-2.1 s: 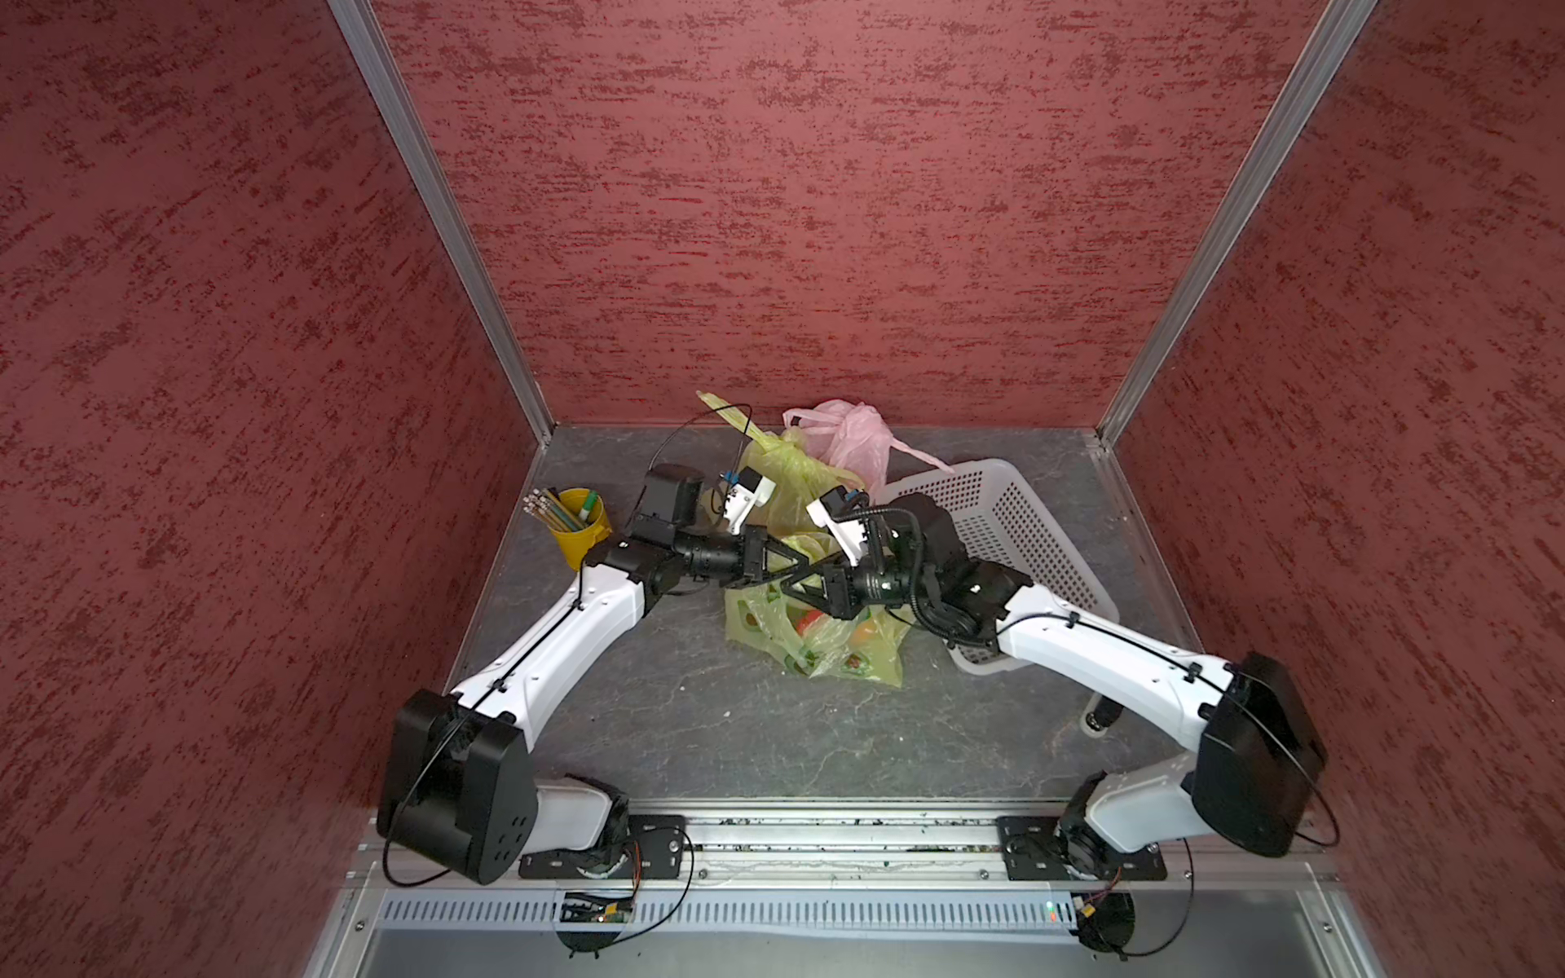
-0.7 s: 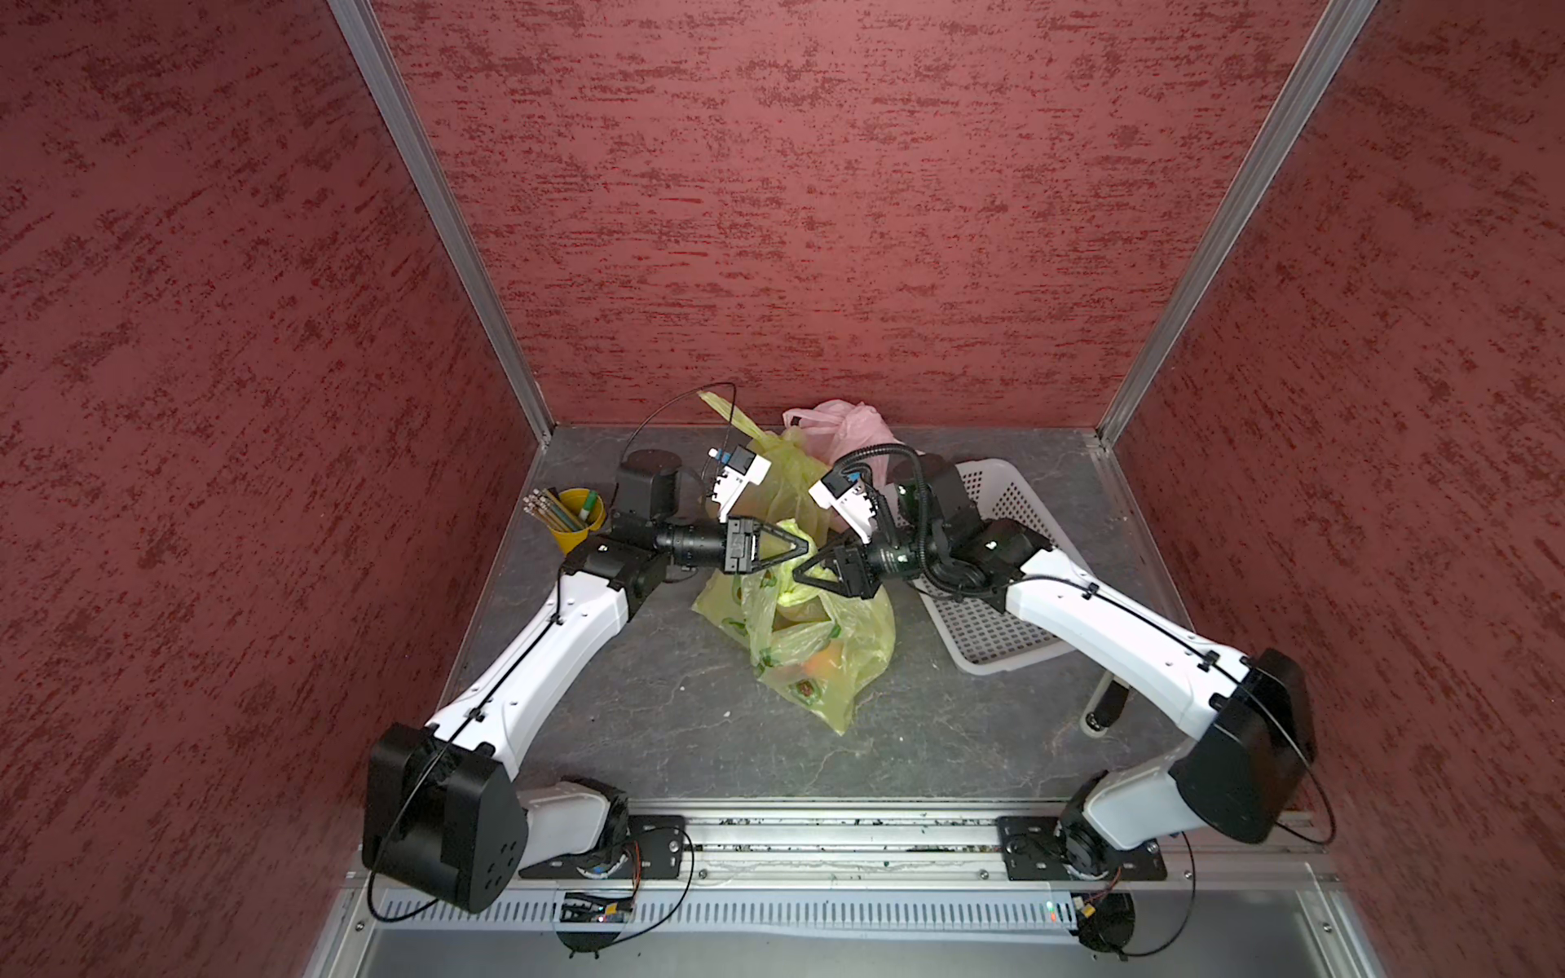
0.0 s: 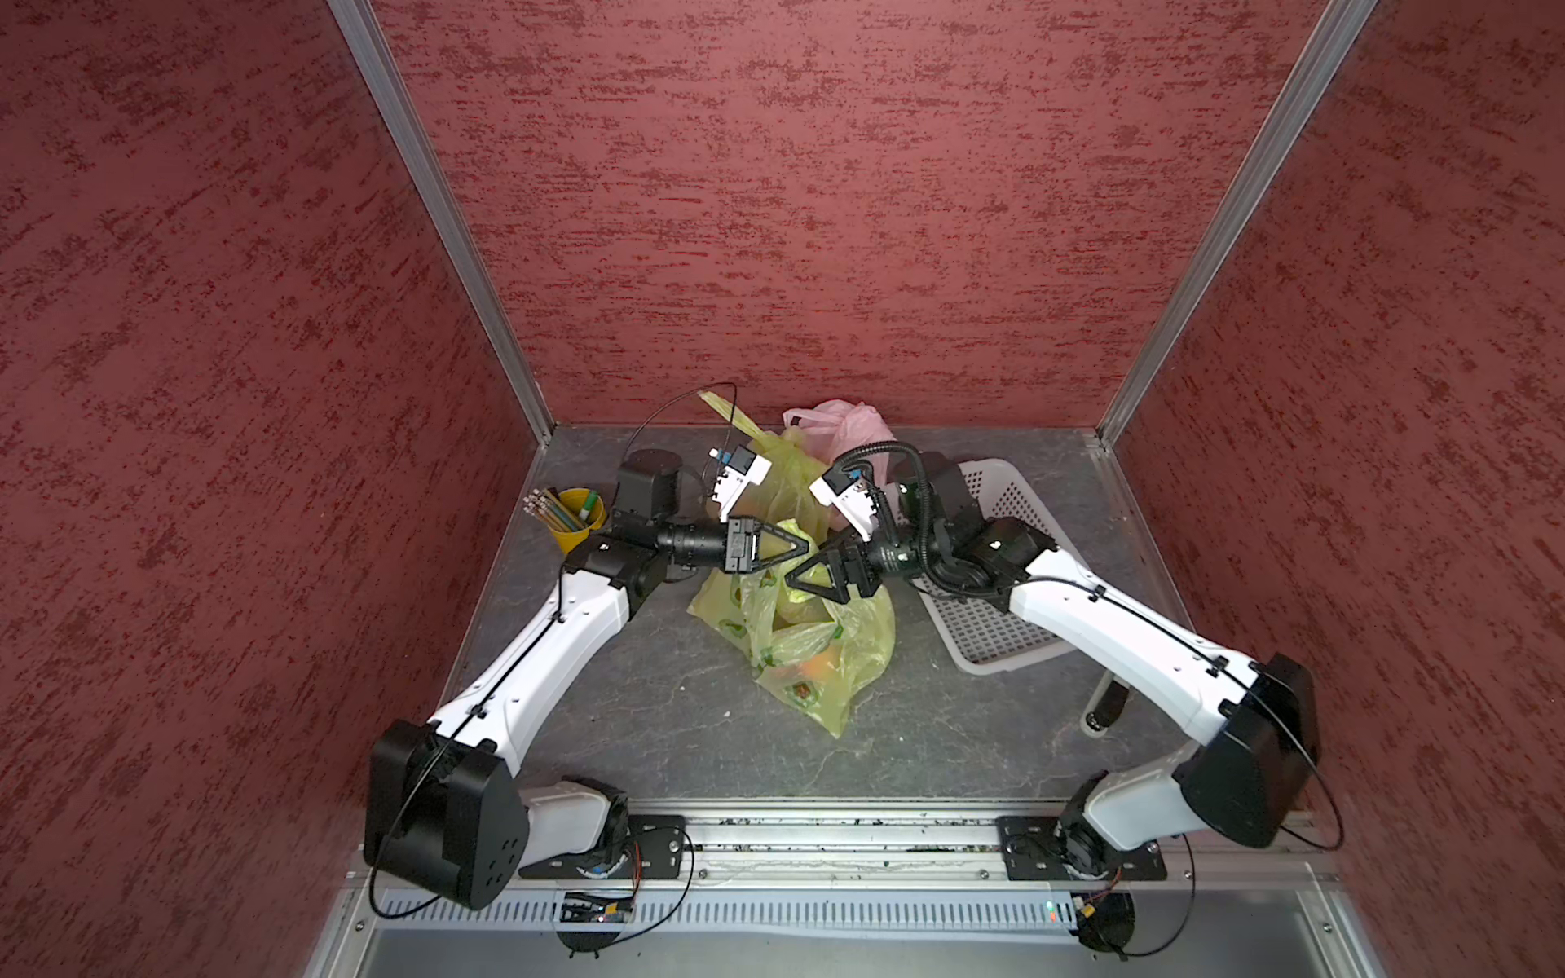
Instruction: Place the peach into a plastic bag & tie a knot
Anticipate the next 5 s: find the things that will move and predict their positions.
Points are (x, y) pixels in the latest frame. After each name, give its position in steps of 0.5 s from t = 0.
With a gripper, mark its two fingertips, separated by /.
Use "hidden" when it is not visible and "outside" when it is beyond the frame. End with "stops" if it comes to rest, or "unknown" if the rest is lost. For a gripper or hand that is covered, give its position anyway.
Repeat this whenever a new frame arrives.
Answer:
yellow-green printed plastic bag with peaches: (800, 623) (801, 625) (807, 634) (822, 641) (831, 653) (826, 651) (811, 642) (797, 639) (780, 630) (757, 602) (745, 582)
robot's left gripper: (806, 547)/(806, 547) (806, 547)/(806, 547) (785, 547)/(797, 548) (753, 549)/(786, 592) (786, 565)/(815, 624) (769, 547)/(805, 594) (785, 561)/(785, 561) (783, 558)/(783, 558) (782, 552)/(783, 552) (770, 549)/(806, 559) (685, 517)/(739, 545)
robot's right gripper: (786, 582)/(807, 562) (780, 582)/(792, 570) (789, 578)/(789, 578) (788, 573)/(788, 573) (788, 587)/(788, 587) (788, 593)/(788, 593) (786, 596)/(787, 594) (789, 576)/(789, 576) (777, 535)/(777, 535) (756, 495)/(756, 495) (744, 474)/(744, 474)

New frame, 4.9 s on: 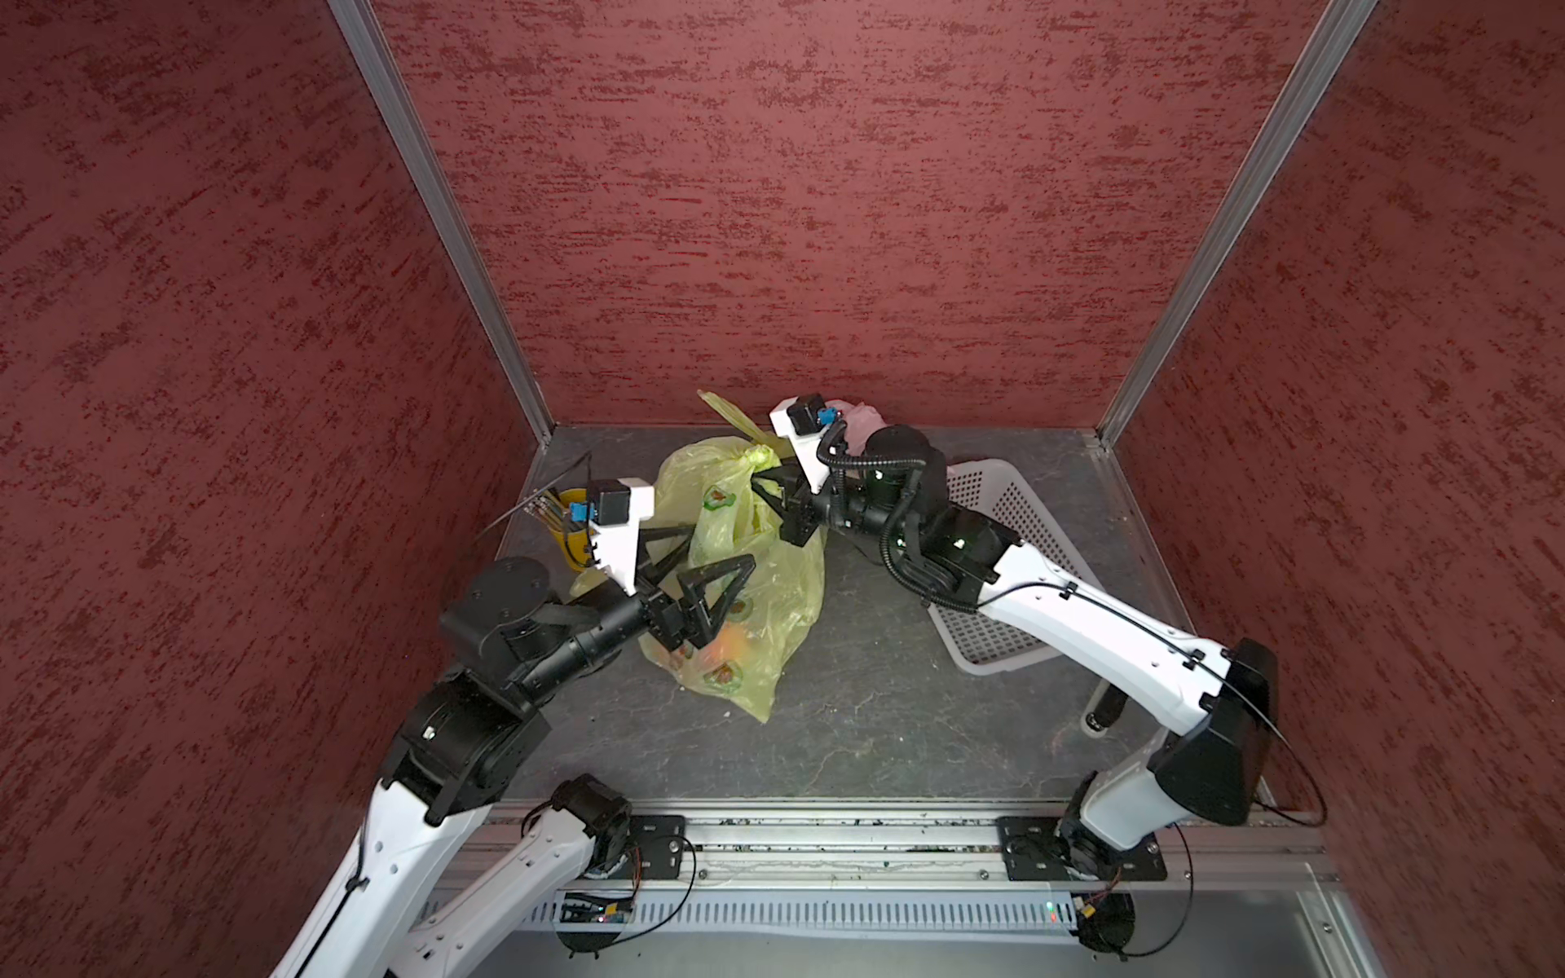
yellow-green printed plastic bag with peaches: (739, 579) (769, 592) (799, 604) (810, 608) (792, 601) (789, 614) (785, 626) (790, 635) (758, 599) (762, 624) (758, 622)
robot's left gripper: (706, 529)/(754, 558) (690, 484)/(733, 507) (812, 565)/(821, 581) (759, 533)/(796, 566) (719, 525)/(759, 578) (741, 555)/(772, 609) (709, 541)/(754, 593) (753, 547)/(770, 567) (740, 540)/(740, 540) (754, 562)/(754, 562) (756, 562)/(756, 562)
robot's right gripper: (742, 473)/(742, 473) (746, 515)/(746, 515) (759, 506)/(759, 506) (754, 494)/(754, 494) (745, 527)/(745, 527) (749, 559)/(749, 559) (751, 570)/(751, 570) (750, 581)/(750, 581) (752, 576)/(753, 574) (758, 544)/(763, 538) (770, 532)/(770, 532)

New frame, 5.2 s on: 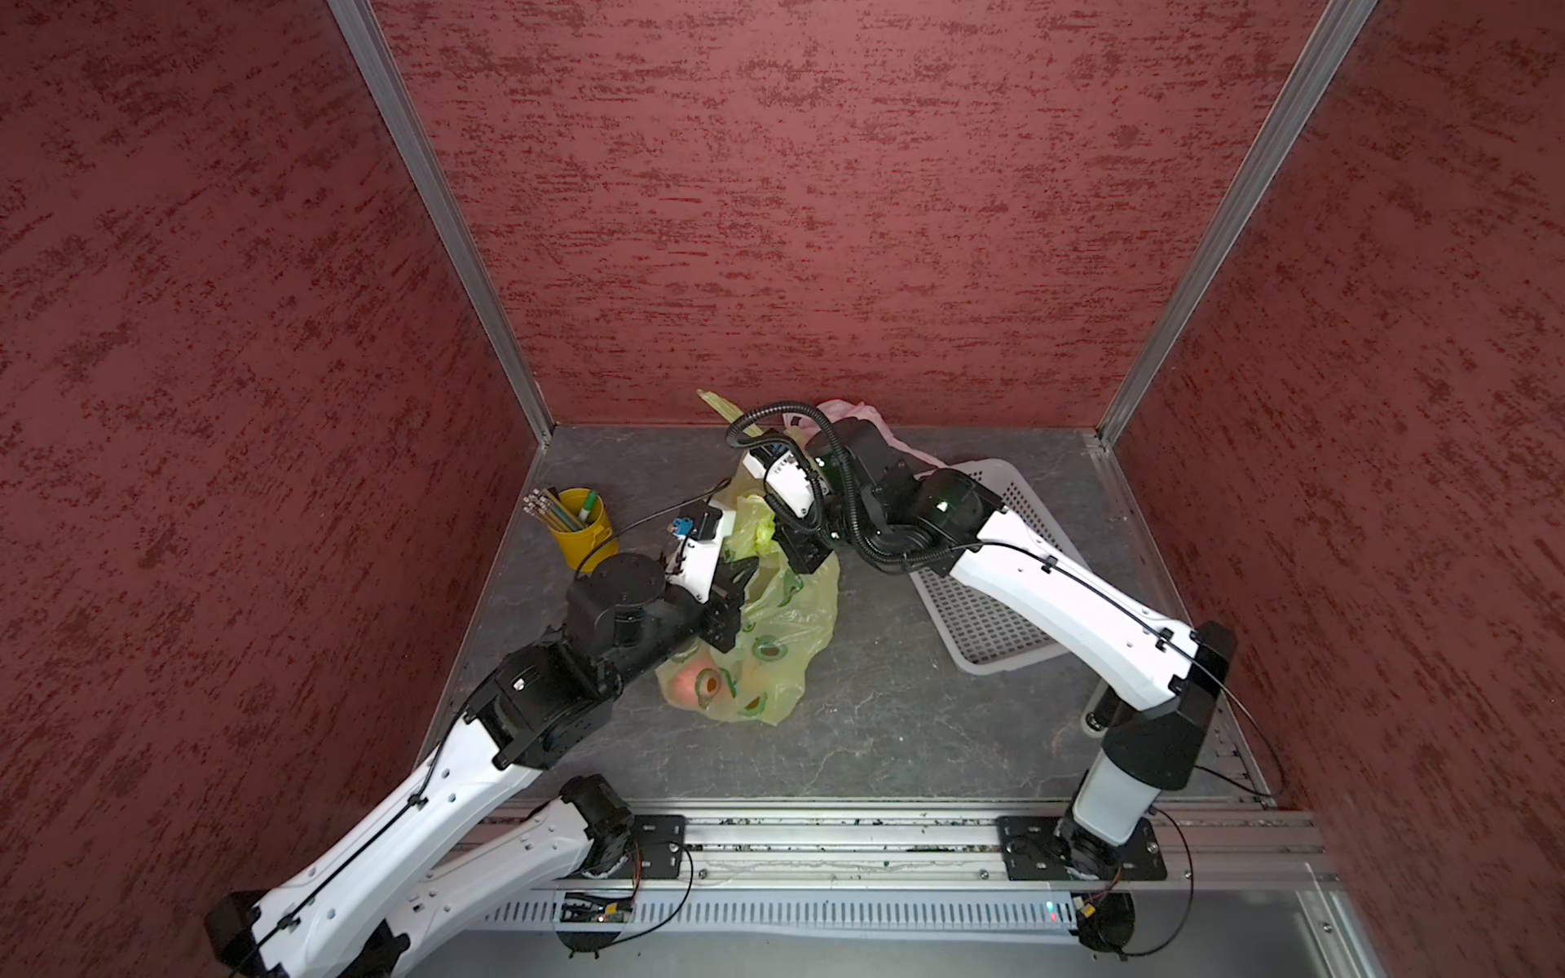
yellow-green printed plastic bag with peaches: (756, 621) (780, 626) (771, 608) (763, 591) (755, 579) (754, 589) (790, 591) (796, 575) (784, 564) (795, 567) (811, 574)
robot's left gripper: (758, 563)/(759, 563) (794, 564)/(795, 564) (790, 564)/(821, 593) (668, 564)/(707, 613) (700, 507)/(768, 556) (729, 545)/(729, 545) (799, 578)/(799, 578) (797, 578)/(797, 578) (789, 562)/(789, 562) (763, 574)/(789, 588) (721, 550)/(749, 570)
robot's right gripper: (769, 526)/(769, 526) (767, 506)/(767, 506) (766, 458)/(766, 458) (760, 445)/(760, 445) (754, 487)/(754, 487) (765, 476)/(765, 476) (764, 465)/(764, 465) (752, 475)/(752, 475) (766, 476)/(766, 476) (785, 465)/(785, 465) (797, 459)/(797, 459)

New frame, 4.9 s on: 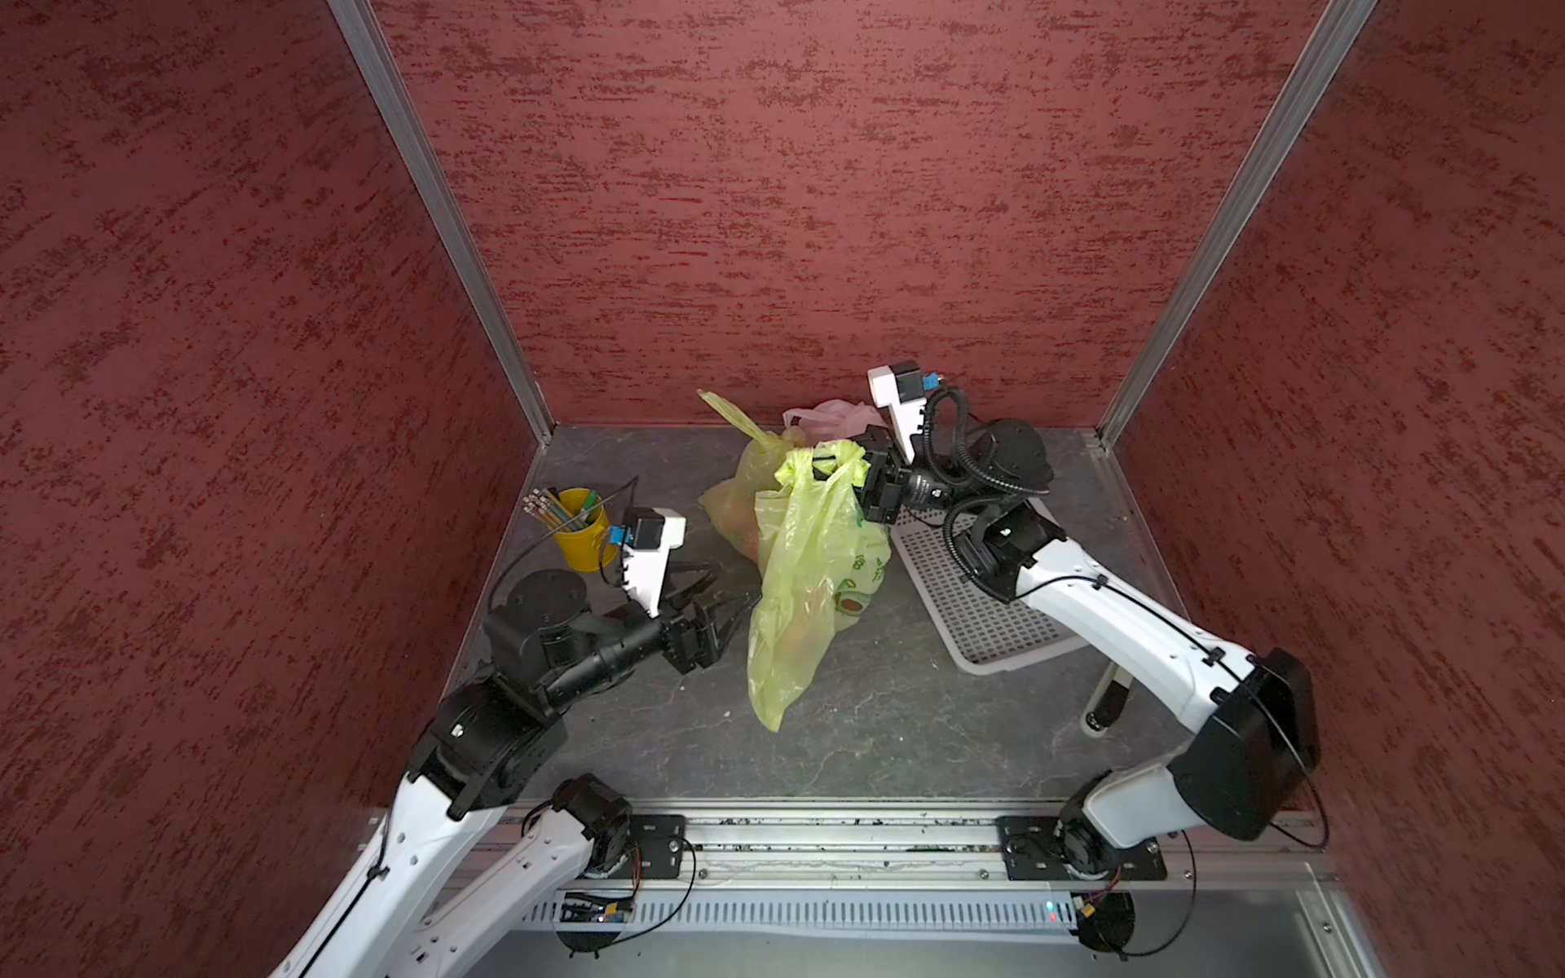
yellow-green printed plastic bag with peaches: (812, 572) (807, 579) (809, 584) (810, 586) (813, 586) (806, 603) (789, 638) (787, 641) (786, 641) (786, 640) (769, 620)
robot's left gripper: (727, 567)/(761, 590) (751, 481)/(757, 483) (778, 494)/(784, 499) (779, 488)/(784, 492) (787, 490)/(789, 492) (785, 495)/(785, 495) (758, 555)/(758, 555) (757, 550)/(757, 550) (757, 547)/(757, 547) (758, 549)/(758, 549) (737, 530)/(737, 530)
robot's right gripper: (797, 457)/(797, 457) (796, 465)/(796, 465) (795, 468)/(795, 468) (793, 473)/(793, 473) (791, 477)/(791, 477) (788, 484)/(788, 484) (803, 551)/(814, 542) (823, 553)/(833, 538) (790, 562)/(801, 546) (782, 556)/(791, 545) (789, 545)/(789, 545)

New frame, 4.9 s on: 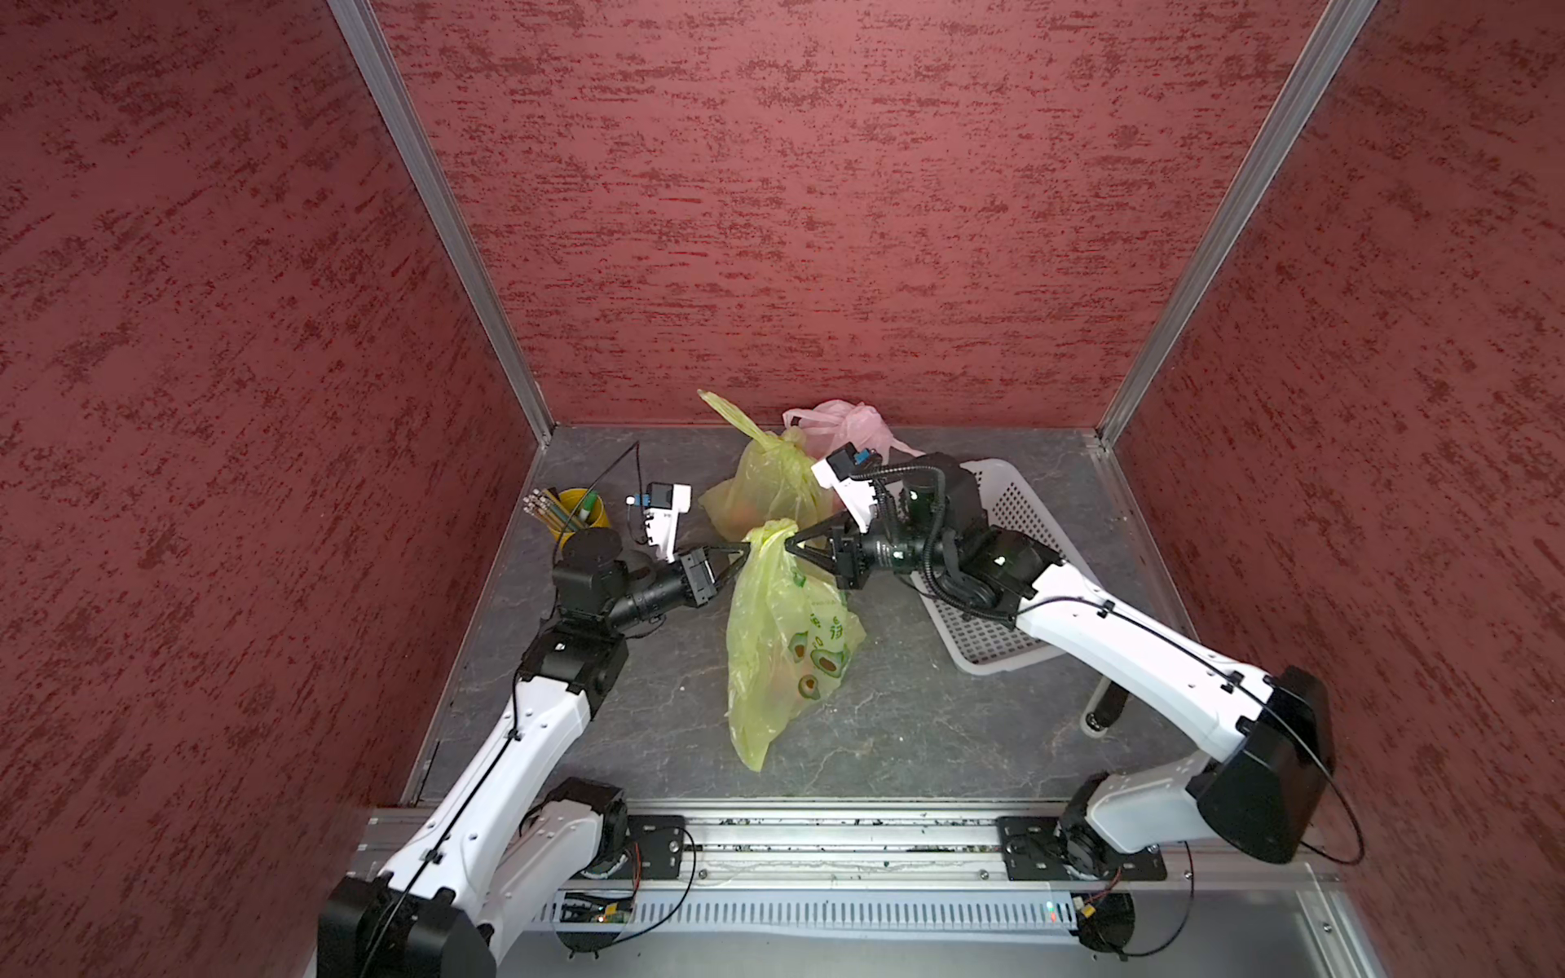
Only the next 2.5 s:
yellow-green printed plastic bag with peaches: (787, 638) (714, 568) (706, 568) (674, 559) (681, 541) (687, 526)
robot's left gripper: (752, 547)/(752, 547) (664, 472)/(665, 472) (622, 485)/(651, 479) (579, 540)/(644, 534) (594, 587)/(651, 577) (602, 536)/(659, 529)
robot's right gripper: (785, 546)/(785, 546) (827, 568)/(827, 568) (834, 597)/(869, 575) (928, 513)/(996, 508) (1023, 566)/(1086, 579) (1034, 541)/(1094, 554)

